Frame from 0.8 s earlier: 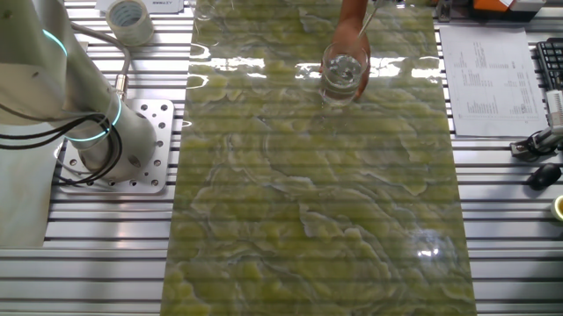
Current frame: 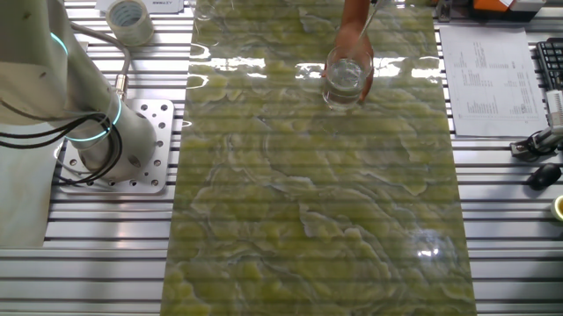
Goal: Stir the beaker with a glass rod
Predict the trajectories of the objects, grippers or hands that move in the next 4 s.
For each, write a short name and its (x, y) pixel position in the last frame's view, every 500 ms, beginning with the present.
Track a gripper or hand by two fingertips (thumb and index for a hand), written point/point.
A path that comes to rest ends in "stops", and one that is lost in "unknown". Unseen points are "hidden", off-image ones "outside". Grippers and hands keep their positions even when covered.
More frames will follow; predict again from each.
glass stirring rod: (362, 33) (364, 39) (363, 41) (371, 42) (378, 43) (370, 45) stops
human hand: (323, 75)/(360, 102) (322, 79)/(360, 105) (321, 83)/(359, 109) (322, 79)/(360, 108) (331, 68)/(363, 101) (365, 45)/(369, 83) stops
gripper: (372, 7)/(374, 9) (371, 10)/(373, 13) (371, 12)/(372, 14) (368, 16)/(371, 19) (368, 13)/(374, 20) (366, 14)/(372, 21) (370, 17)/(370, 17) (370, 23)/(370, 23) (374, 51)/(374, 51)

